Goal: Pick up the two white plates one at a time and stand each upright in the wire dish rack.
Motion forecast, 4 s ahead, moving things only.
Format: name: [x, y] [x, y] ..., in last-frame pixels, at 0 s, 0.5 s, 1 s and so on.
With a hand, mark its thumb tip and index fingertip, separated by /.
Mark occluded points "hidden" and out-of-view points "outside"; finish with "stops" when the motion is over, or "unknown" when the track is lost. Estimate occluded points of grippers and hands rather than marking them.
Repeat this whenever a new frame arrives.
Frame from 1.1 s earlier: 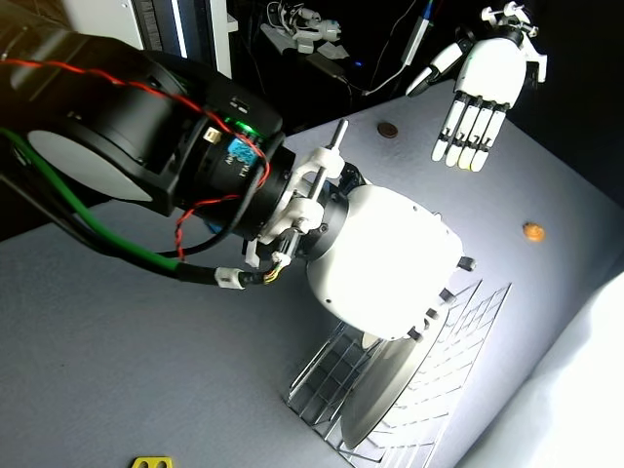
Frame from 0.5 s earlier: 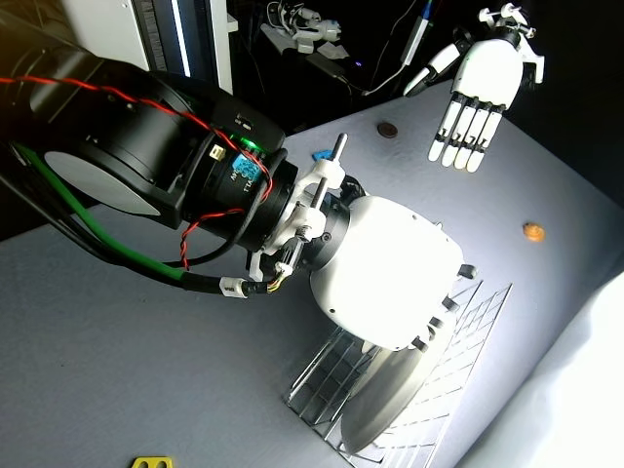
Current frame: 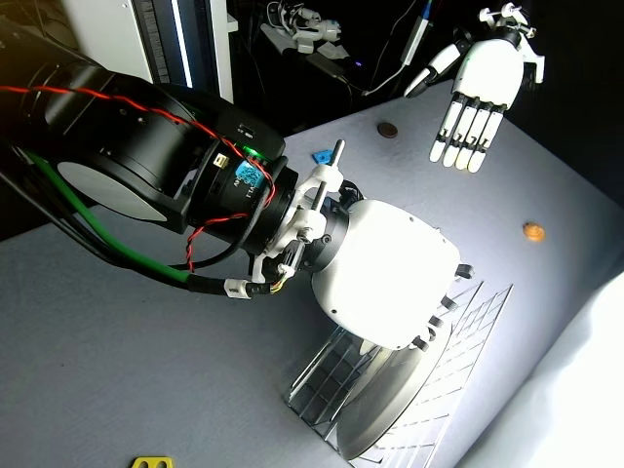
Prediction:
left white robot hand: [412, 311]/[447, 305] [409, 315]/[443, 311] [408, 317]/[441, 315] [411, 308]/[449, 308] [418, 291]/[462, 294] [416, 279]/[463, 284] [408, 269]/[456, 277] [399, 263]/[445, 269] [387, 263]/[428, 263]
right white robot hand: [407, 96]/[434, 160] [406, 96]/[433, 160] [405, 96]/[432, 160] [404, 96]/[431, 160] [403, 96]/[430, 159] [400, 94]/[424, 157] [395, 92]/[415, 153] [394, 91]/[412, 143] [400, 92]/[419, 125]

